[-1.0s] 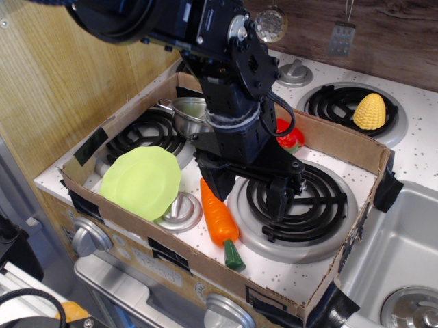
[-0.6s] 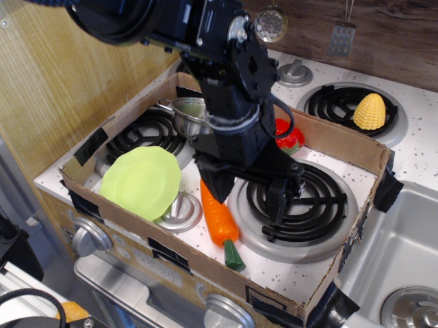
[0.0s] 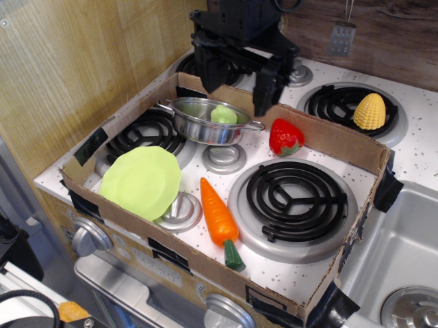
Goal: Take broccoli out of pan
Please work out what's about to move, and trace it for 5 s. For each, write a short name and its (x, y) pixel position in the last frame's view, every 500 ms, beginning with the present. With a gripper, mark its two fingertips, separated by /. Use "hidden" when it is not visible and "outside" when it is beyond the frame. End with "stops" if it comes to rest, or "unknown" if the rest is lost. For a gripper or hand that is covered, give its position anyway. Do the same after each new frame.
green toy broccoli: (223, 118) (223, 118) (223, 118) (223, 118) (223, 118) (221, 118) (218, 119) (210, 90) (220, 64) (283, 156) (287, 229)
black robot gripper: (210, 92)/(261, 115) (190, 84)/(230, 106) (195, 81)/(231, 100) (196, 96)/(231, 114) (202, 113)/(237, 126) (202, 123)/(230, 131) (209, 126)/(224, 131) (196, 96)/(219, 108) (201, 72)/(235, 84) (258, 163)/(301, 173) (260, 230)/(310, 238)

